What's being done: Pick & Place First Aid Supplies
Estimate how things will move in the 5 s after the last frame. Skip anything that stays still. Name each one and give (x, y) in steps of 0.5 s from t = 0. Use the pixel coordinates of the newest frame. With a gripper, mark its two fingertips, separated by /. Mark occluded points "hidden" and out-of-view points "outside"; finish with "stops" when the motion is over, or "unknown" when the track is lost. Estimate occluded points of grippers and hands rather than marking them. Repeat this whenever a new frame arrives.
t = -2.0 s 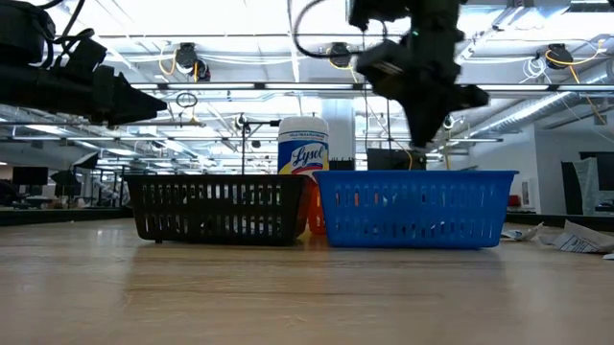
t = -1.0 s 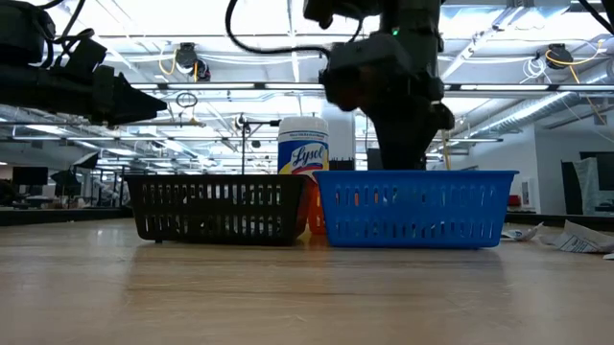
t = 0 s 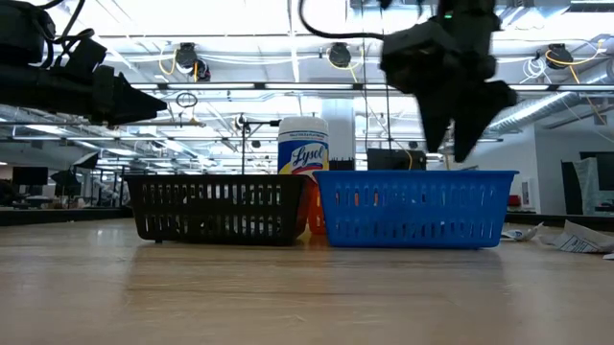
crumpled white wrapper: (521, 233) (521, 233) (523, 233) (534, 234) (552, 217) (545, 154) (475, 128) (399, 103) hidden hidden hidden
robot's right gripper: (431, 150)/(454, 158) (495, 169)/(515, 174) (516, 216)/(531, 218) (531, 236)/(538, 236) (544, 221)/(545, 221) (543, 150)/(543, 150) (486, 135)/(486, 135) (403, 114)/(403, 114) (419, 191)/(419, 191) (410, 187)/(426, 188) (443, 154)/(459, 160)

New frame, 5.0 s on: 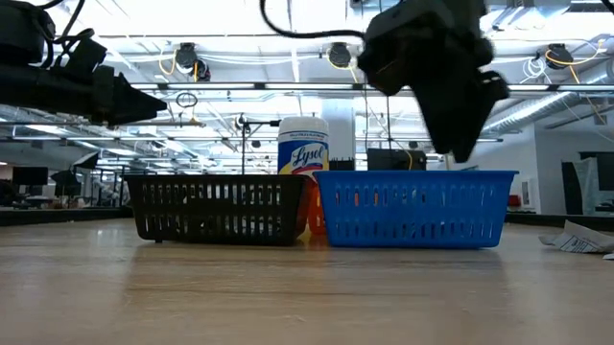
large printed white wrapper: (579, 240) (579, 240) (579, 240) (581, 241) (585, 197) (542, 148) (437, 133) (401, 173) hidden hidden hidden
robot's right gripper: (443, 154)/(459, 160) (527, 150)/(541, 156) (564, 196)/(575, 200) (567, 233)/(576, 235) (576, 206)/(576, 206) (542, 136)/(542, 136) (418, 113)/(418, 113) (393, 186)/(393, 186) (372, 183)/(385, 185) (412, 130)/(399, 143) (504, 135)/(461, 144)

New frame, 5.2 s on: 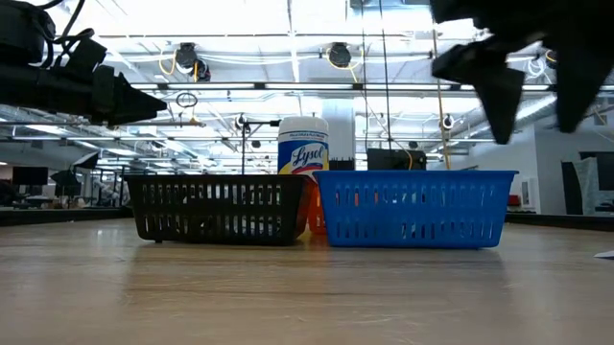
flat white wrapper: (610, 255) (610, 255) (610, 255) (606, 236) (597, 152) (478, 123) (414, 153) hidden hidden hidden hidden
robot's right gripper: (553, 130)/(497, 139) outside/(562, 153) outside/(594, 224) outside (612, 141)/(612, 141) (494, 110)/(494, 110) (404, 137)/(404, 137) (416, 175)/(408, 177) (416, 163)/(423, 166) (454, 149)/(483, 149) outside

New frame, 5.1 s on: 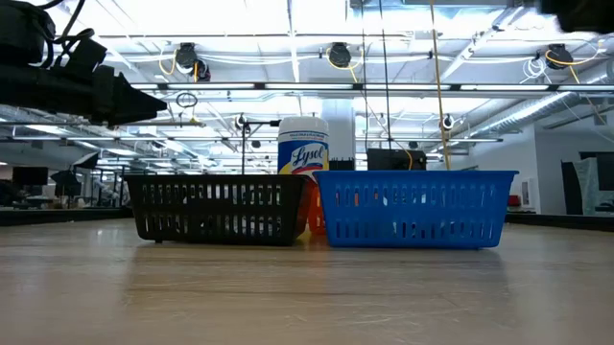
white paper packet: hidden hidden hidden hidden hidden hidden hidden (426, 123) (401, 175) (399, 195) hidden
robot's right gripper: outside outside outside outside outside outside (575, 116)/(575, 116) (405, 119)/(405, 119) (396, 178)/(396, 178) (376, 183)/(399, 180) (322, 146)/(343, 155)

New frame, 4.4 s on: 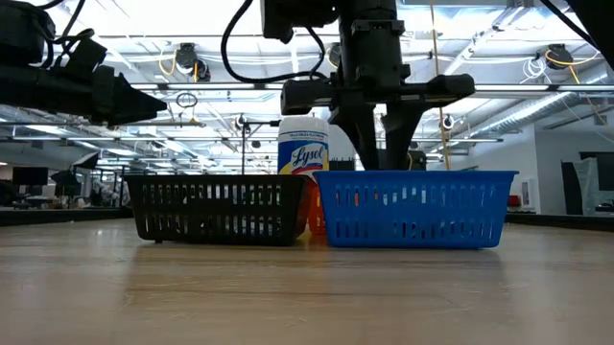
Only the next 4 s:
robot's right gripper: (384, 182)/(398, 181) (322, 155)/(350, 162) (388, 114)/(392, 120) (438, 129)/(442, 132) (449, 126)/(456, 132) (455, 114)/(463, 128) (460, 90)/(466, 108) stops

